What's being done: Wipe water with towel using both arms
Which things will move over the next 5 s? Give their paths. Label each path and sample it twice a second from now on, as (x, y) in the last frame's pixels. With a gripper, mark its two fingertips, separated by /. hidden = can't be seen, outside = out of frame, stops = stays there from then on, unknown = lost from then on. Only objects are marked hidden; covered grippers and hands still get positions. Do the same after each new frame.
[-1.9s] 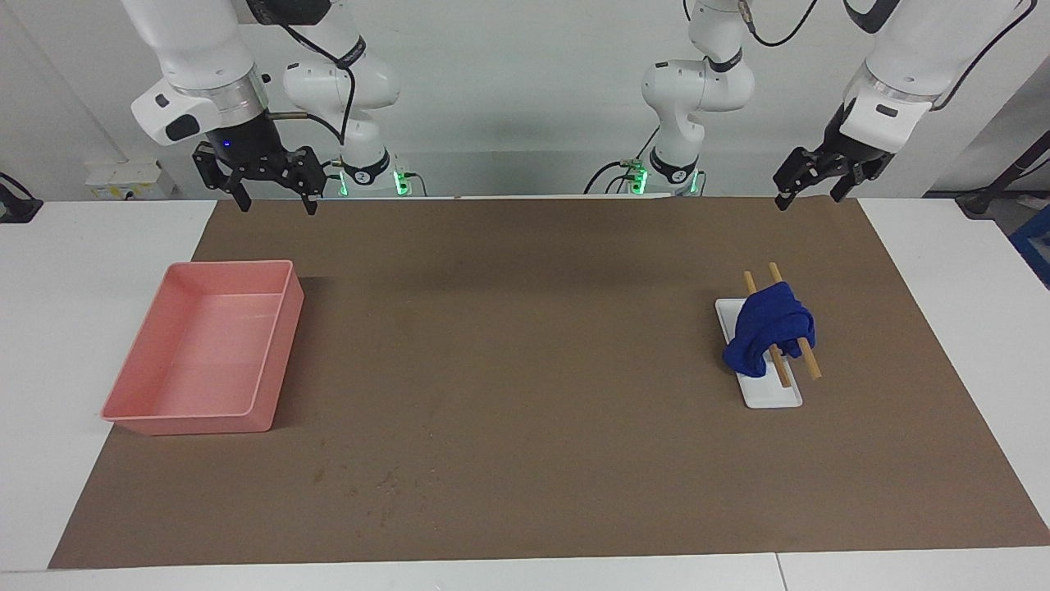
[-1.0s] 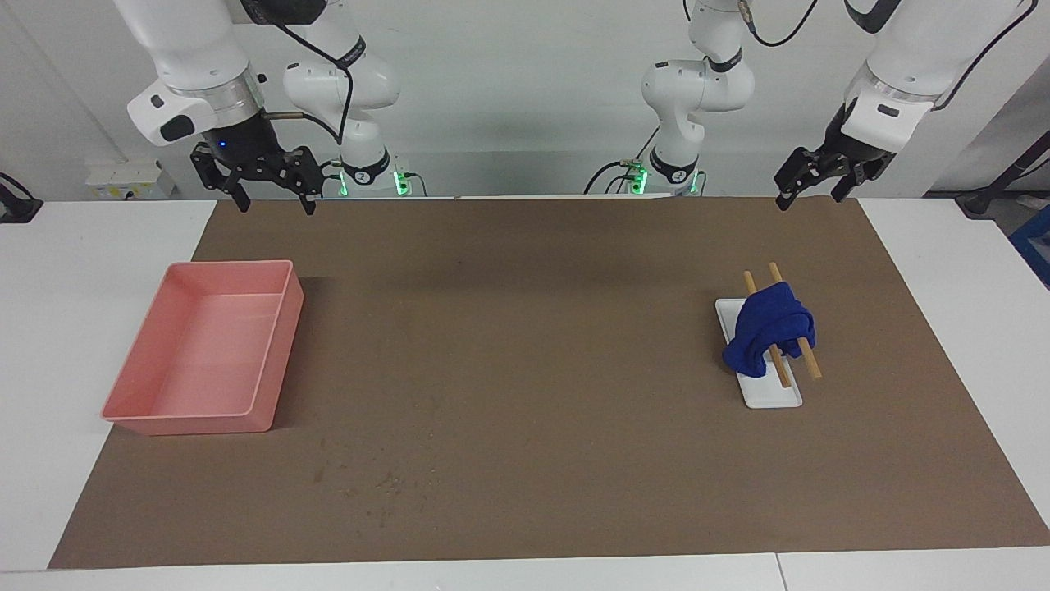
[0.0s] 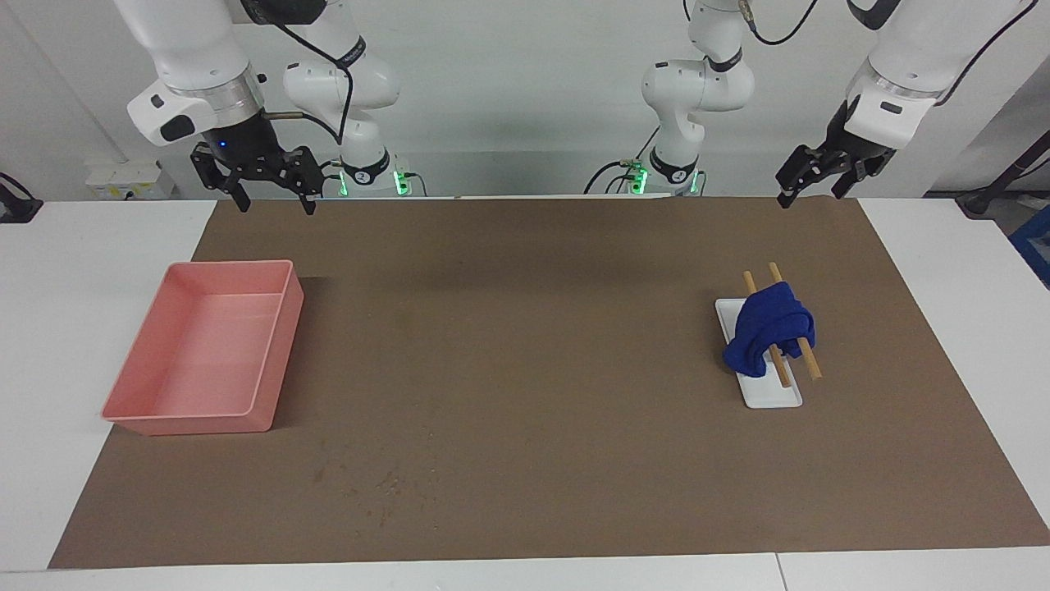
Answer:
blue towel: (768, 327) (768, 327) (768, 327) (768, 327) (766, 328) (768, 321) (771, 311) (751, 304) (635, 304) (558, 298) (512, 285)
robot's left gripper: (787, 203)/(837, 194) (796, 233)/(839, 220) (788, 297)/(827, 282) (779, 324)/(820, 310) (773, 326)/(811, 314) (789, 317)/(802, 312) (785, 301)/(792, 298) (742, 290)/(747, 286) (640, 284)/(643, 277) (568, 285)/(568, 279) (518, 266)/(515, 259)
robot's right gripper: (248, 207)/(309, 210) (248, 207)/(309, 210) (248, 207)/(309, 210) (249, 207)/(309, 210) (249, 207)/(309, 210) (249, 207)/(309, 210) (249, 208)/(309, 210) (249, 208)/(309, 210) (251, 208)/(312, 210) (318, 205)/(370, 215) (396, 223)/(430, 241)

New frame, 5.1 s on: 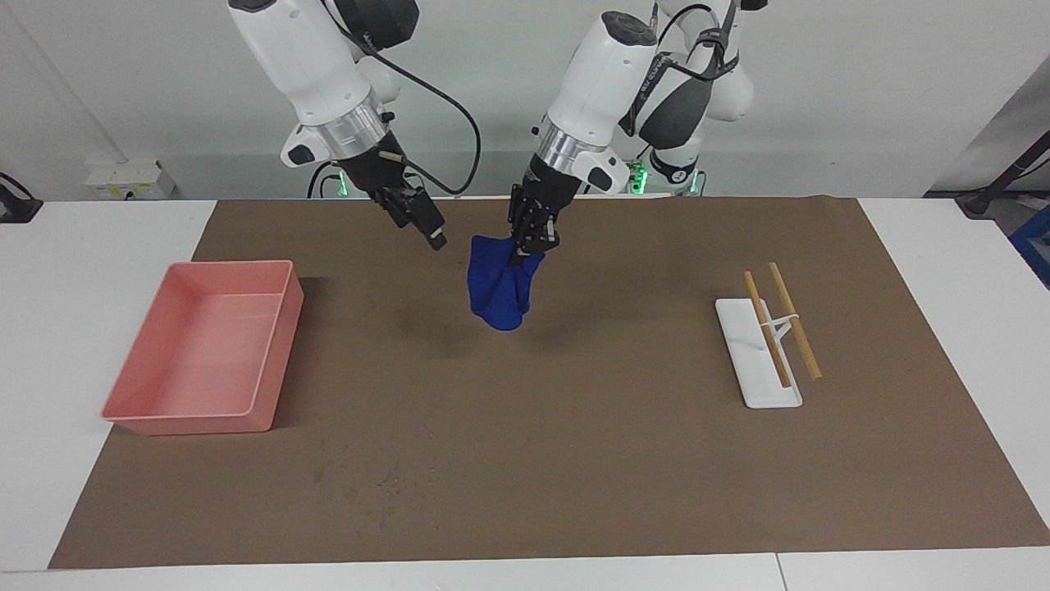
blue towel: (500, 281) (487, 269) (490, 262) (491, 264) (476, 279) (453, 308) (423, 362) (408, 375) (403, 362) (395, 321) (392, 284)
robot's left gripper: (508, 259)/(504, 253) (496, 242)/(490, 236) (494, 242)/(489, 236) (497, 245)/(486, 232) (512, 242)/(480, 207) (525, 245)/(491, 210) (595, 241)/(569, 204) (713, 255)/(703, 217) (775, 251)/(793, 224) (781, 235)/(825, 219) (789, 192)/(840, 180)
robot's right gripper: (417, 228)/(449, 249) (437, 236)/(465, 259) (458, 247)/(471, 262) (464, 255)/(465, 257) (463, 257)/(465, 258) (436, 285)/(438, 286) (401, 351)/(404, 352) (390, 365)/(393, 366) (388, 336)/(391, 337) (382, 295)/(385, 296) (381, 256)/(384, 256)

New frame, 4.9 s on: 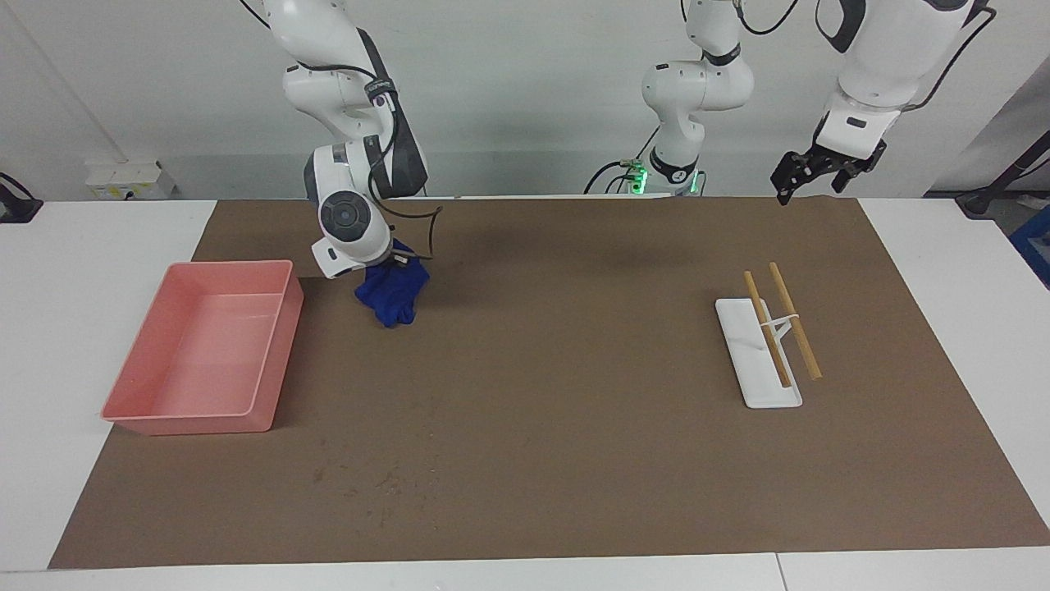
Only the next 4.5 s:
blue towel: (392, 286) (392, 271) (336, 261) (242, 282) (228, 322) (238, 336) stops
robot's left gripper: (787, 198)/(838, 185) (801, 189)/(851, 175) (817, 203)/(868, 189) (809, 214)/(860, 202) (791, 229)/(842, 219) (787, 228)/(837, 216) (788, 228)/(838, 216) (780, 229)/(826, 219) (779, 233)/(825, 224) (770, 234)/(817, 225)
robot's right gripper: (381, 260)/(384, 260) (372, 235)/(375, 236) (312, 225)/(315, 225) (213, 260)/(216, 261) (196, 309)/(200, 309) (204, 318)/(226, 321) (193, 269)/(247, 277) (228, 231)/(284, 241) (228, 204)/(284, 215) (236, 201)/(293, 212)

